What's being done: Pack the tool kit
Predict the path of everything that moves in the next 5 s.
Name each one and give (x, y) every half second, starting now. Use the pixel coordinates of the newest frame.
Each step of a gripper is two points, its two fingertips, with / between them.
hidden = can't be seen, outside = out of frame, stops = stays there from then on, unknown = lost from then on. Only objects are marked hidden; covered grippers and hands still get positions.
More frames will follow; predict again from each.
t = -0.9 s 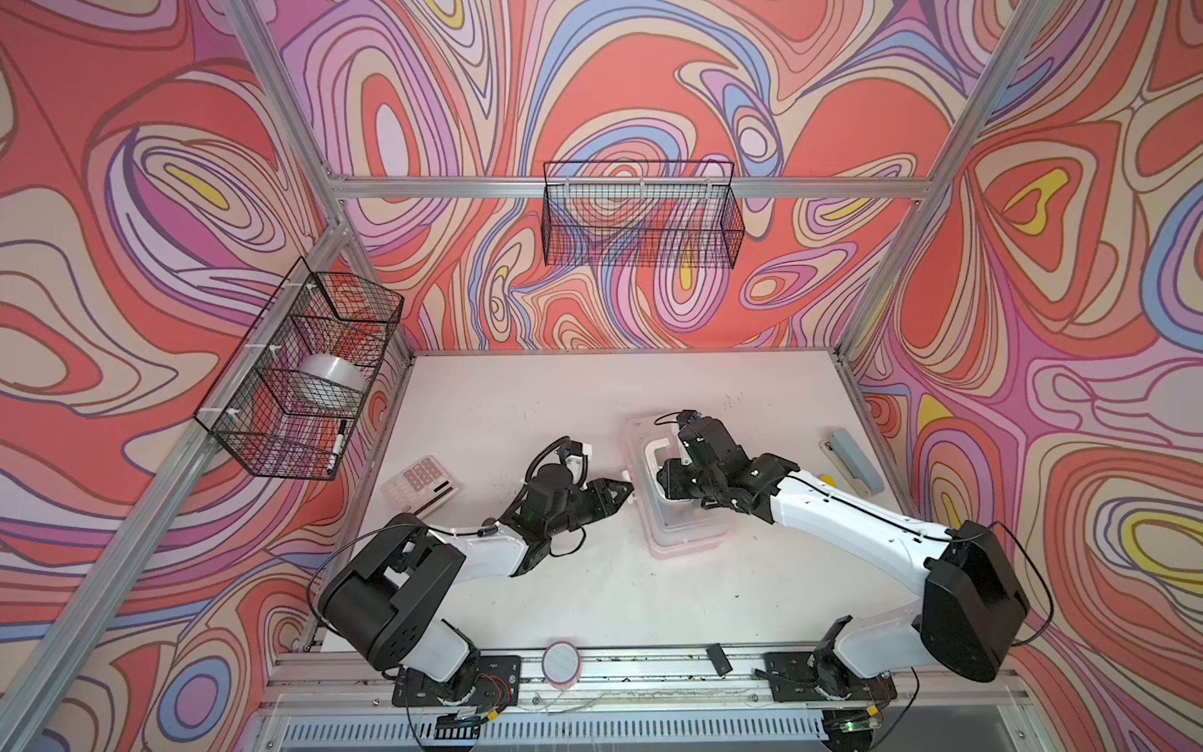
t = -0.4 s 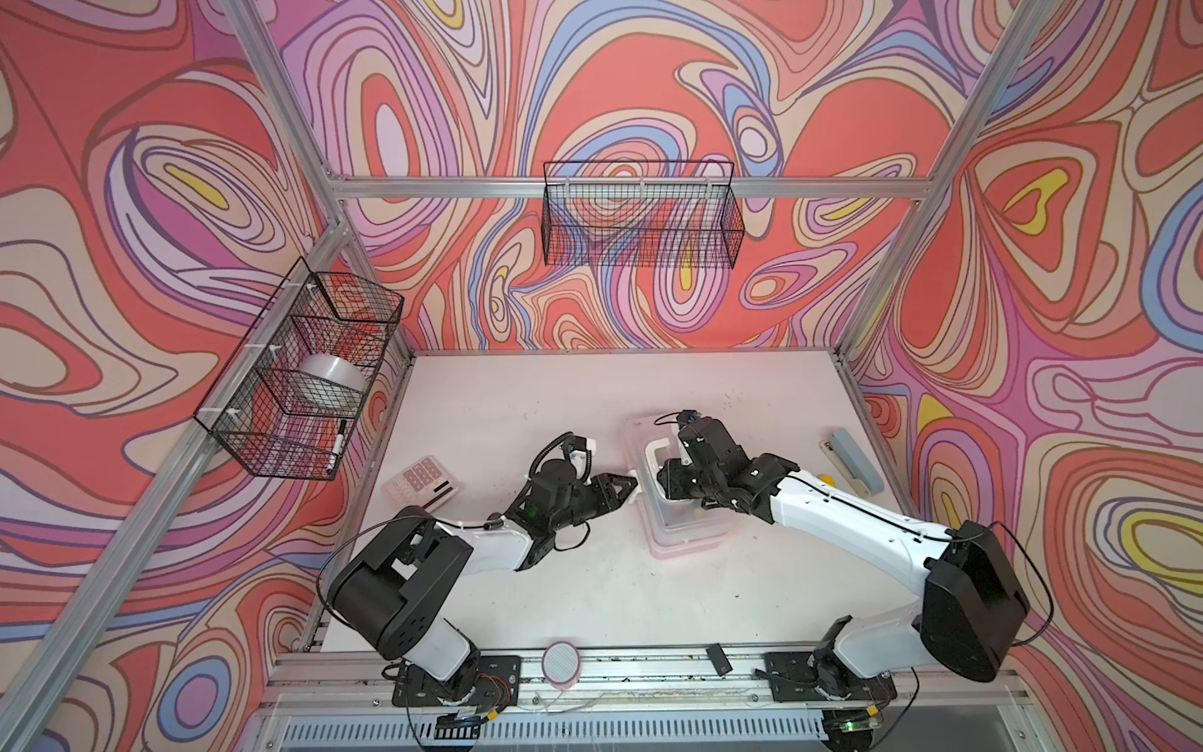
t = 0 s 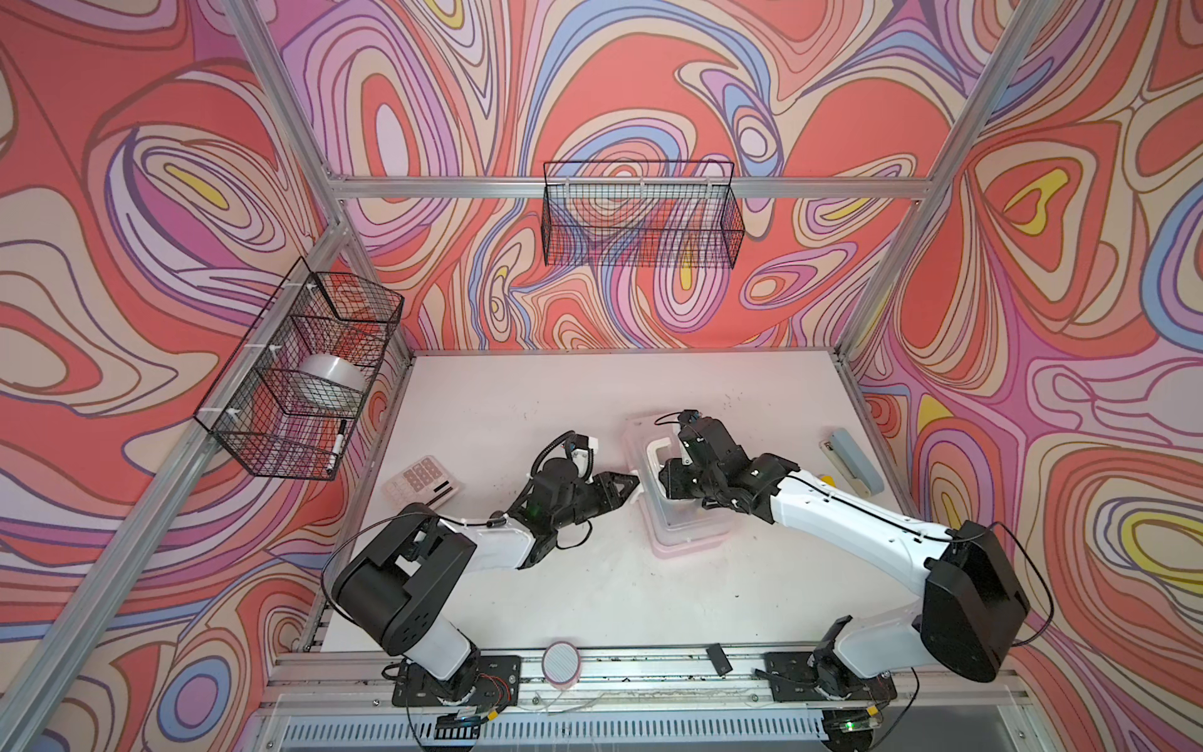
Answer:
robot's left gripper: (632, 485)/(639, 482) (632, 486)/(639, 483) (632, 492)/(640, 489) (635, 491)/(641, 489) (636, 493)/(643, 490) (633, 505)/(640, 502) (621, 505)/(632, 500) (623, 471)/(633, 470) (608, 491)/(618, 490) (623, 487)/(633, 487) (624, 489)/(634, 489)
robot's right gripper: (661, 476)/(671, 476) (661, 476)/(671, 476) (663, 475)/(672, 475) (663, 474)/(673, 474) (669, 473)/(680, 473) (738, 436)/(752, 440) (745, 463)/(758, 467) (737, 469)/(749, 473) (733, 469)/(745, 472) (728, 470)/(738, 473) (718, 474)/(728, 477)

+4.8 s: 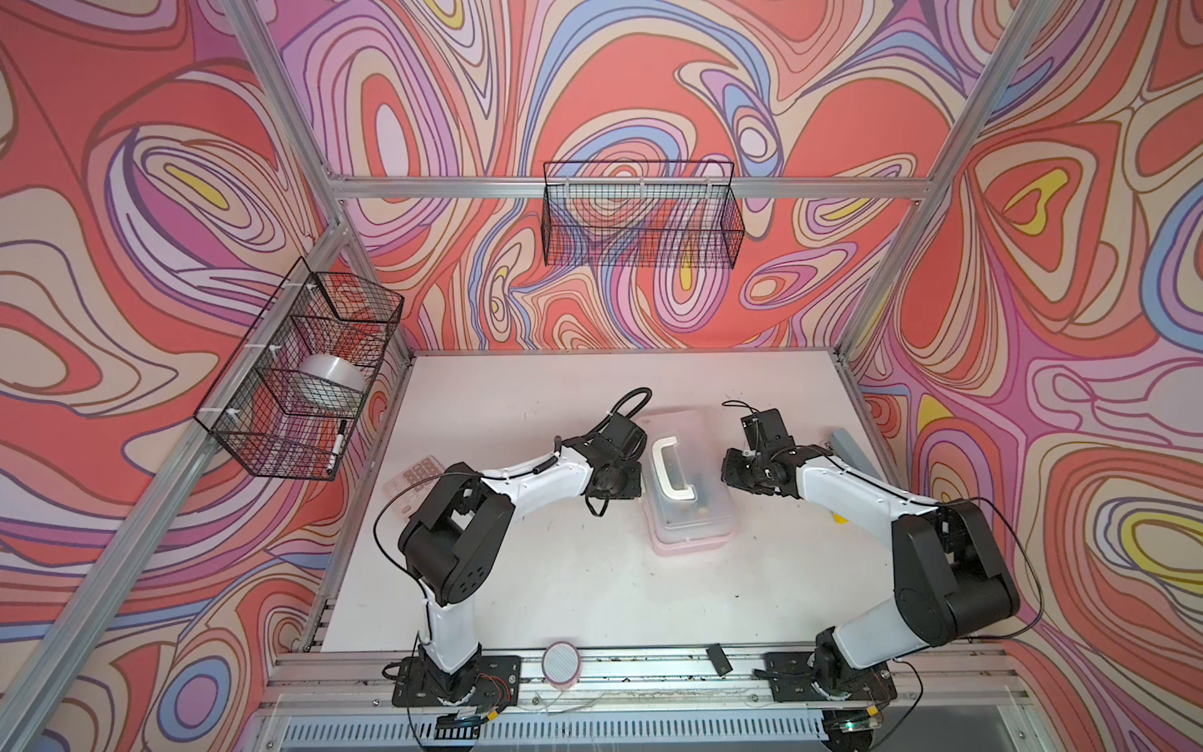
robot's left gripper: (625, 488)/(635, 488) (618, 490)/(632, 490) (610, 475)/(623, 474) (620, 479)/(631, 479) (624, 476)/(635, 475) (626, 475)/(637, 474) (593, 476)/(621, 473) (524, 461)/(572, 457) (486, 454)/(535, 451) (442, 458)/(491, 448) (448, 467)/(495, 460)
robot's right gripper: (722, 473)/(732, 476) (717, 475)/(727, 478) (727, 455)/(738, 458) (730, 443)/(740, 445) (731, 471)/(740, 474) (719, 482)/(729, 484) (731, 471)/(742, 474) (731, 451)/(776, 459) (742, 455)/(789, 459) (741, 443)/(787, 446) (776, 441)/(823, 449)

